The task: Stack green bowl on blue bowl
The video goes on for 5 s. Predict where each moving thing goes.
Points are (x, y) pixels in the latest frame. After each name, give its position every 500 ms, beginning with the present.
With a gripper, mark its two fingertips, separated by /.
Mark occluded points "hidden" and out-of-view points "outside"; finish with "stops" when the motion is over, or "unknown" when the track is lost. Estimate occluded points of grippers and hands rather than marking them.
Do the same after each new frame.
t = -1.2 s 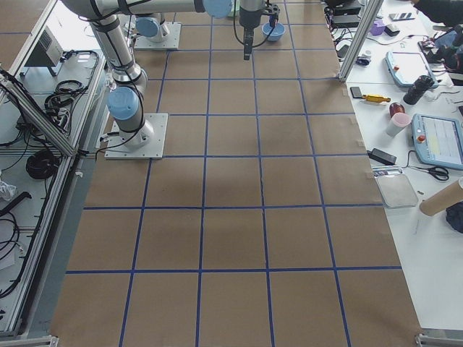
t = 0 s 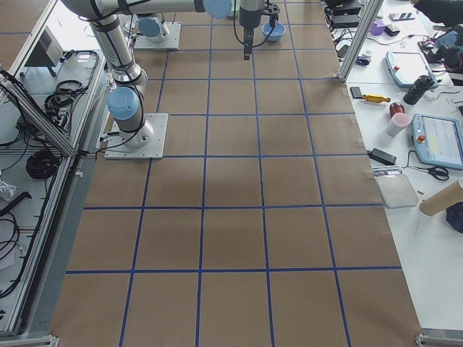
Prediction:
green bowl: (229, 9) (229, 9) (229, 9) (229, 9) (229, 9) hidden hidden hidden hidden (273, 15) (274, 22)
right gripper: outside outside outside outside (228, 6)/(228, 2) outside outside outside outside (272, 10)/(272, 8) (273, 17)/(273, 14)

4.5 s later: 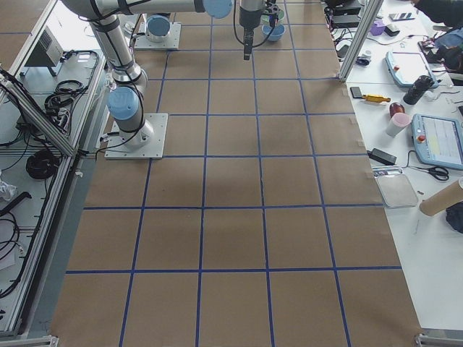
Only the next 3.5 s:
green bowl: (273, 14) (274, 21) (274, 27) stops
right gripper: (272, 10)/(272, 7) (273, 17)/(273, 14) (273, 22)/(273, 19) (273, 23)/(273, 18) (273, 22)/(273, 14) outside outside outside

